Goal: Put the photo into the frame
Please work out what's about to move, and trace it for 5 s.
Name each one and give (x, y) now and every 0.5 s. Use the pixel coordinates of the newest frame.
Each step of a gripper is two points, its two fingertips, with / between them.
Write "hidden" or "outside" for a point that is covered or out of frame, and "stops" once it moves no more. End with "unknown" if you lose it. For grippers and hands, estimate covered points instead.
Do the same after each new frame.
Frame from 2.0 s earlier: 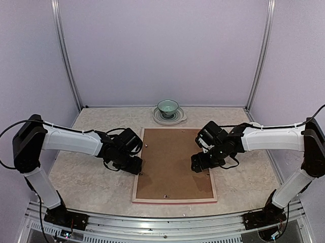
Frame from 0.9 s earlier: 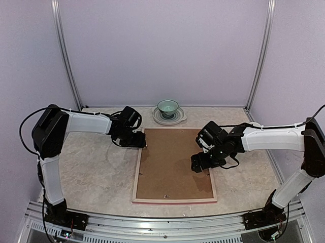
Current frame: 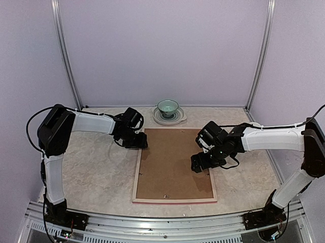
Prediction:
robot's left gripper: (137, 146)/(147, 146) (138, 146)/(146, 146) (140, 146)/(145, 145) (140, 145)/(144, 145) (141, 144)/(143, 144) (139, 144)/(143, 143) (137, 144)/(143, 143) (139, 144)/(143, 143) (140, 143)/(142, 143) (129, 143)/(140, 140) (124, 144)/(142, 140)
robot's right gripper: (192, 169)/(210, 164) (192, 169)/(210, 164) (192, 169)/(210, 164) (192, 170)/(210, 165) (193, 171)/(211, 166) (193, 171)/(211, 166) (194, 171)/(211, 167) (194, 171)/(211, 167) (194, 172)/(211, 167) (194, 172)/(212, 167) (198, 154)/(216, 152)

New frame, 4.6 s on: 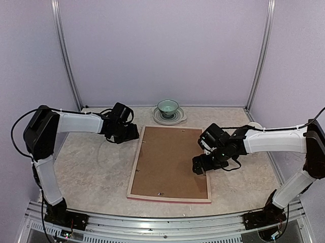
robot's left gripper: (127, 139)/(139, 135) (126, 148)/(144, 145) (123, 155)/(141, 153) (123, 157)/(141, 155) stops
robot's right gripper: (194, 170)/(212, 165) (201, 149)/(219, 148) (200, 140)/(216, 140) (197, 140)/(210, 140) (198, 139)/(209, 139) (198, 140)/(208, 140) (198, 142)/(207, 142) (200, 142)/(206, 142) (201, 142)/(206, 142) (202, 142)/(205, 142) (199, 143)/(206, 143)

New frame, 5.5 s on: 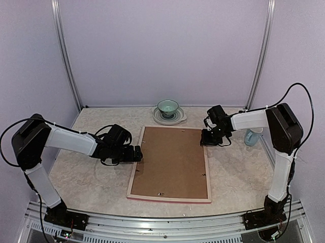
robot's left gripper: (125, 158)/(142, 156) (125, 158)/(142, 156) (124, 158)/(141, 156) (137, 148)/(154, 155) (162, 170)/(174, 189) (171, 182)/(178, 203) (172, 186)/(177, 203) stops
robot's right gripper: (201, 143)/(205, 144) (202, 143)/(205, 143) (199, 140)/(212, 138) (192, 133)/(204, 130) (186, 143)/(199, 140) (187, 144)/(200, 142) (186, 145)/(200, 143) (186, 146)/(200, 143) stops

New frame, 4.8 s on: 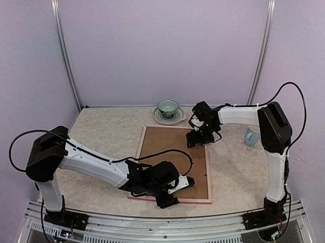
wooden picture frame: (172, 163) (172, 162) (172, 161) (172, 161) (172, 161) (172, 161) (172, 161) (172, 161) (172, 161) (168, 160) (161, 163)
robot's left gripper: (173, 189)/(178, 202) (171, 184)/(178, 201) (163, 158)/(177, 174) (131, 154)/(150, 163) (115, 159)/(133, 163) (115, 170)/(132, 173) (119, 175)/(137, 178) (128, 183)/(145, 193) (121, 185)/(138, 197) (111, 184)/(130, 193) (104, 177)/(125, 178)
robot's right gripper: (188, 147)/(201, 144) (187, 146)/(202, 143) (189, 135)/(205, 133) (196, 130)/(212, 127) (195, 119)/(210, 115) (191, 119)/(204, 115) (189, 125)/(200, 122) (187, 127)/(199, 124) (187, 126)/(198, 124) (186, 129)/(196, 126) (185, 134)/(195, 132)

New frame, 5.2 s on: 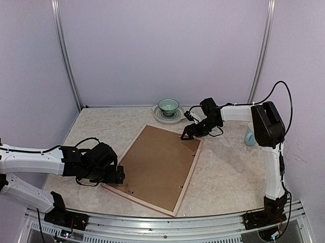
wooden picture frame: (156, 166) (156, 166) (155, 167) (155, 166) (155, 167) (154, 171) (159, 172) (167, 168) (172, 165) stops
robot's left gripper: (104, 176)/(124, 176) (104, 180)/(124, 177) (104, 190)/(123, 185) (104, 186)/(122, 181) (101, 179)/(119, 173) (99, 175)/(117, 169) (107, 165)/(125, 159) (125, 148)/(142, 143) (128, 141)/(145, 136) (121, 156)/(138, 152) (124, 157)/(137, 155)
robot's right gripper: (181, 139)/(192, 136) (181, 139)/(192, 137) (181, 139)/(192, 137) (183, 141)/(193, 139) (185, 147)/(196, 144) (190, 159)/(202, 157) (198, 170)/(211, 167) (206, 175)/(222, 173) (206, 164)/(222, 164) stops

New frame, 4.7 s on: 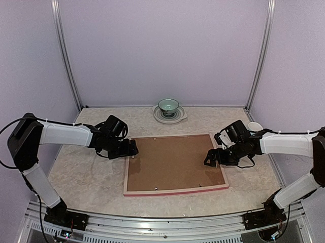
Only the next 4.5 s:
robot's left gripper: (122, 155)/(138, 152) (124, 157)/(137, 155) (126, 158)/(135, 157) (127, 158)/(134, 157) (128, 157)/(133, 157) (128, 157)/(133, 156) (123, 155)/(133, 153) (122, 153)/(132, 151) (123, 158)/(133, 156) (124, 160)/(134, 158)
robot's right gripper: (205, 163)/(221, 163) (205, 163)/(221, 163) (205, 163)/(220, 163) (204, 162)/(220, 162) (204, 163)/(220, 163) (204, 163)/(220, 163) (204, 163)/(220, 163) (205, 162)/(221, 161) (211, 162)/(227, 159) (215, 165)/(228, 162)

